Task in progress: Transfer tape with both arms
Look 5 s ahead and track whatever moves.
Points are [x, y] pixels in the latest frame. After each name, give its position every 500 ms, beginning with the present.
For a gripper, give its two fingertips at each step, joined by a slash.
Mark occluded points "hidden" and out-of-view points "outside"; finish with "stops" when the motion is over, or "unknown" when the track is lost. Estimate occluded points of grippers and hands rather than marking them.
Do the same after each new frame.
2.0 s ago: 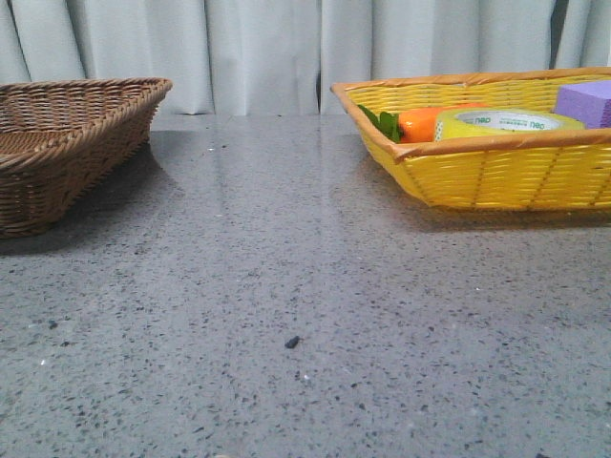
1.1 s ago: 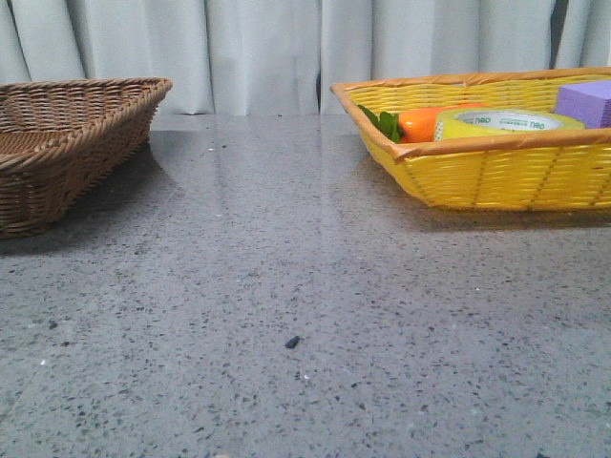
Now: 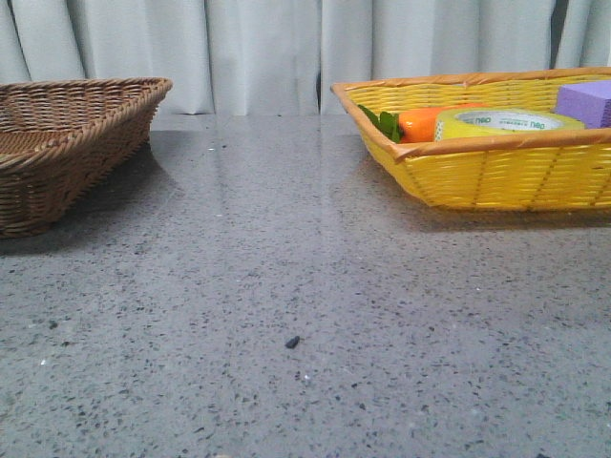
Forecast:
yellow tape roll: [509, 149] [509, 149] [509, 149] [509, 149] [509, 149] [512, 149] [514, 148] [497, 81] [427, 71] [330, 129] [251, 177]
robot's right gripper: outside outside outside outside outside [495, 92]/[541, 91] [501, 127]/[514, 126] [506, 96]/[517, 95] outside [245, 93]/[258, 93] [250, 129]/[275, 125]

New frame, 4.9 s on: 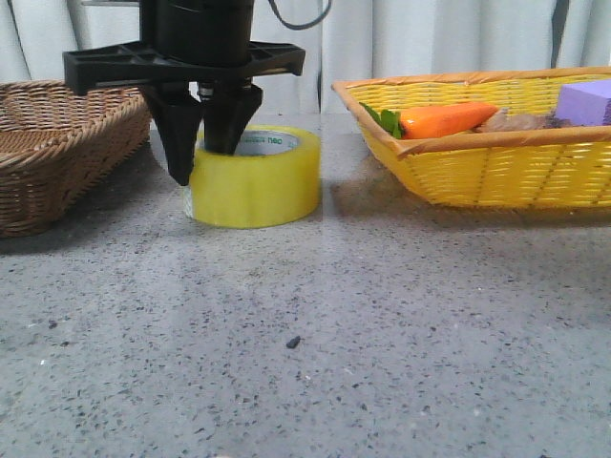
yellow tape roll: [251, 177] [253, 177] [254, 178] [255, 178] [255, 178] [255, 178] [243, 179] [215, 52] [70, 19] [0, 91] [6, 141]
robot's left gripper: outside outside outside [177, 4]/[214, 5] [265, 118]/[311, 130] [278, 196]/[319, 215] [295, 202]/[310, 210] [286, 84]/[300, 89] outside [30, 129]/[44, 134] [39, 126]/[64, 133]
robot's right gripper: [252, 130]/[275, 126] [261, 2]/[281, 2] outside outside outside outside outside outside outside outside outside

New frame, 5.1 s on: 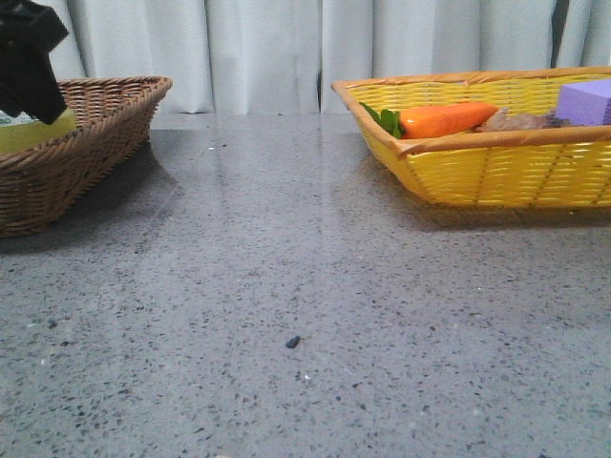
robot's left gripper: [36, 121]/[62, 128] outside outside outside outside outside outside outside stops

